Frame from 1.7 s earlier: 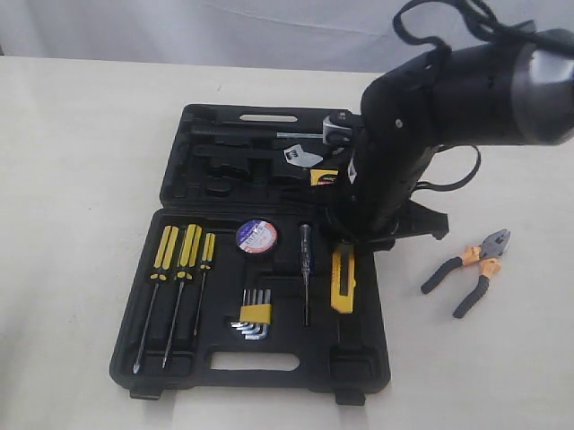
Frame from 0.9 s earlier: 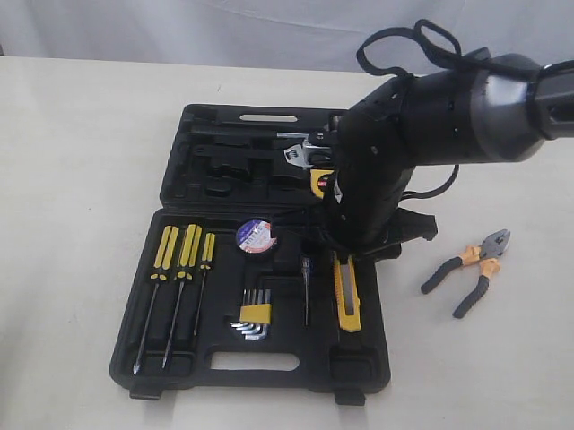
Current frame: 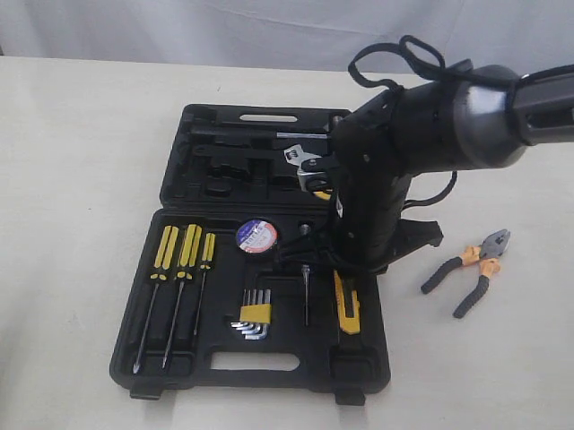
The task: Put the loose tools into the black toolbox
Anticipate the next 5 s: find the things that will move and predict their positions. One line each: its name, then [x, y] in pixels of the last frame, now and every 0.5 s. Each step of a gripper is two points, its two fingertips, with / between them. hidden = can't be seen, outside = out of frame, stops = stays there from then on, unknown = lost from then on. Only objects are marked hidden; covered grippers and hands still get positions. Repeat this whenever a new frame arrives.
orange and black pliers: [471, 269] [471, 269] [471, 269] [471, 269] [471, 269] [468, 268] [456, 263] [433, 251] stops
robot's right gripper: [351, 281]/[351, 281] [344, 262]/[344, 262] [418, 191]/[418, 191] [550, 207]/[551, 207] [520, 272]/[520, 272] [500, 277]/[500, 277] [476, 272]/[476, 272] [450, 214]/[450, 214] [471, 200]/[471, 200] [475, 206]/[475, 206] [486, 241]/[477, 224]

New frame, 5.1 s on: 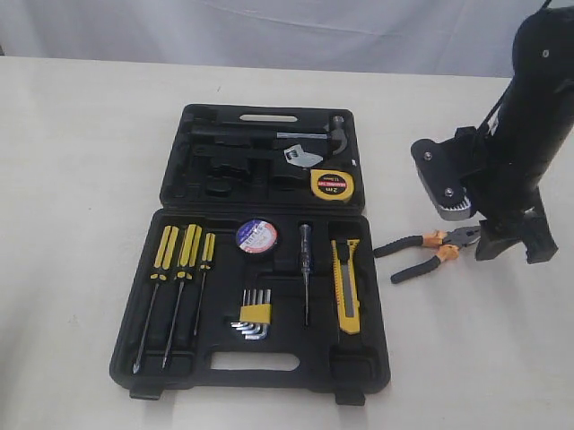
orange and black pliers: [433, 251] [433, 251] [418, 209] [395, 146] [342, 131] [268, 149] [213, 167] [226, 181] [240, 185] stops
robot's right gripper: [486, 256]/[465, 218] [490, 260]/[464, 215] [473, 261]/[461, 240] [482, 176]/[474, 149] [306, 111]/[305, 82] [238, 155]/[238, 130] [249, 176]/[253, 154] [261, 190]/[263, 167] [258, 184]/[262, 134] [307, 123]/[307, 123] [336, 79]/[337, 79]

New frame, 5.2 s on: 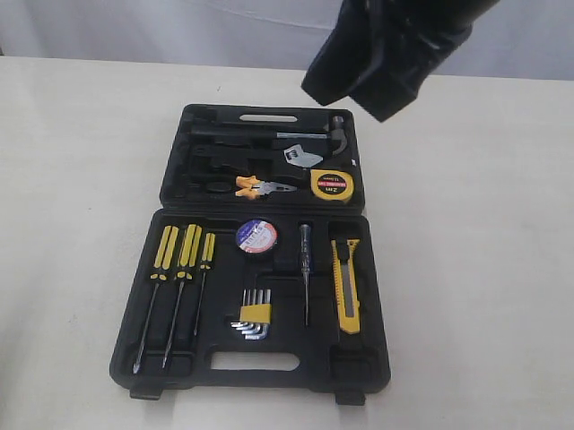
black toolbox: [257, 254] [257, 254] [257, 254] [257, 254] [257, 254] [257, 254] [257, 254] [259, 245] [265, 227] [273, 206] [282, 184]
robot's right gripper: [309, 85]/[309, 85] [216, 70]/[217, 70] [200, 56]/[200, 56] [215, 282]/[215, 282] [230, 376]/[231, 376] [189, 425]/[217, 356] [213, 419]/[227, 351] [230, 380]/[239, 330] [226, 298]/[230, 277] [254, 168]/[257, 150] [276, 95]/[278, 82]

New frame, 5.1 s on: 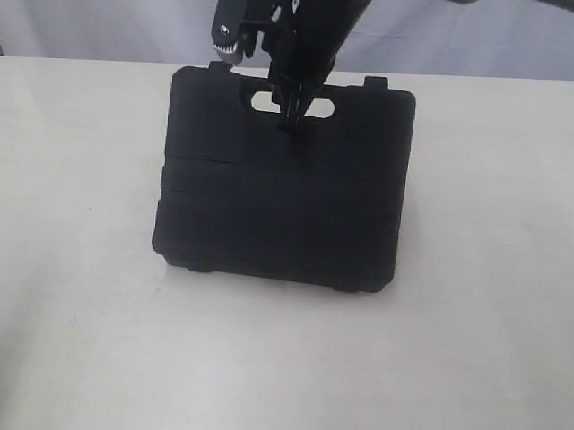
black toolbox: [283, 180] [279, 193] [278, 203] stops
robot's right gripper: [280, 99]/[283, 86] [285, 128]/[295, 100] [322, 68]/[346, 46] [403, 81]/[403, 81] [318, 177]/[318, 177] [458, 127]/[458, 127] outside outside outside stops

